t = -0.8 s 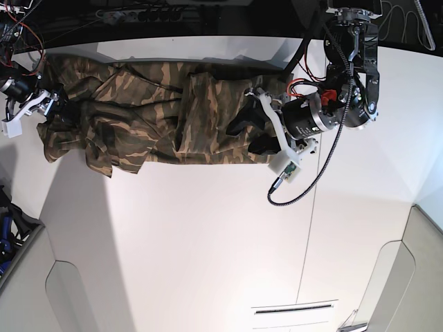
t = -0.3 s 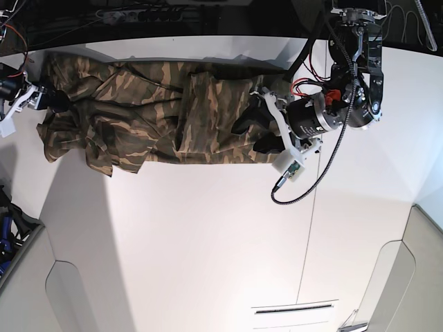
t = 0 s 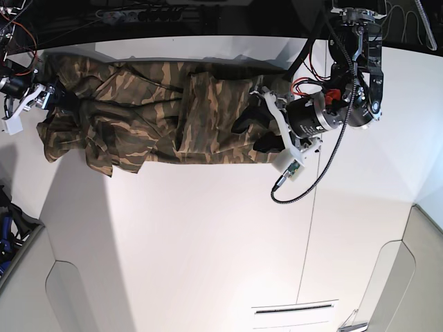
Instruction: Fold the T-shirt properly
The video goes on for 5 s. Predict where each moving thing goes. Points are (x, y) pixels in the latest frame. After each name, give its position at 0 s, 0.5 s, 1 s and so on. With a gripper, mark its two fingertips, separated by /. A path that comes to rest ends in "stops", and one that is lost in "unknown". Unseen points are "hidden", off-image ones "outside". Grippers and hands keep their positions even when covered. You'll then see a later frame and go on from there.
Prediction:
camouflage T-shirt: (163, 113) (166, 114) (166, 114) (165, 115) (163, 117) (167, 126) (192, 124) (218, 121) (221, 115) (219, 111) (219, 111)
robot's left gripper: (252, 147)/(230, 127) (252, 145)/(230, 125) (252, 145)/(230, 125) (252, 145)/(230, 125) (260, 150)/(238, 132) (308, 135)/(285, 121) (302, 113)/(281, 102) (299, 114)/(277, 104) (310, 114)/(288, 104) (335, 120)/(329, 116) (280, 104)/(275, 97)
robot's right gripper: (76, 109)/(62, 107) (89, 120)/(75, 116) (85, 124)/(70, 121) (81, 120)/(72, 118) (72, 125)/(71, 125) (66, 160)/(64, 160) (158, 133)/(156, 136) (227, 118)/(225, 121) (260, 112)/(243, 132) (230, 175)/(219, 185) (161, 214)/(161, 214)

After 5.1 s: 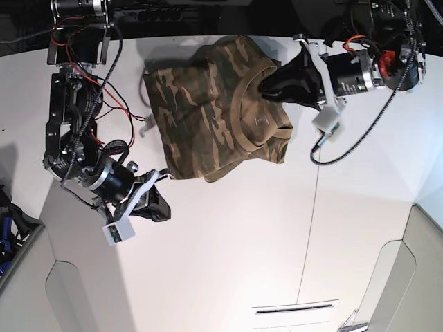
camouflage T-shirt: (219, 111) (219, 111) (221, 119) (223, 128) (223, 138) (226, 137) stops
robot's left gripper: (264, 93)/(259, 85) (222, 75)/(217, 69) (239, 85)/(234, 80) (254, 110)/(248, 105) (261, 147)/(255, 143) (262, 164)/(256, 161) (262, 168)/(255, 165) (313, 146)/(306, 142) (344, 30)/(338, 26) outside outside
robot's right gripper: (165, 216)/(165, 216) (174, 206)/(173, 206) (175, 193)/(175, 194) (163, 170)/(163, 170) (166, 149)/(166, 149) (175, 120)/(175, 120) (187, 107)/(187, 107) (168, 97)/(168, 97) (150, 31)/(150, 31) outside outside

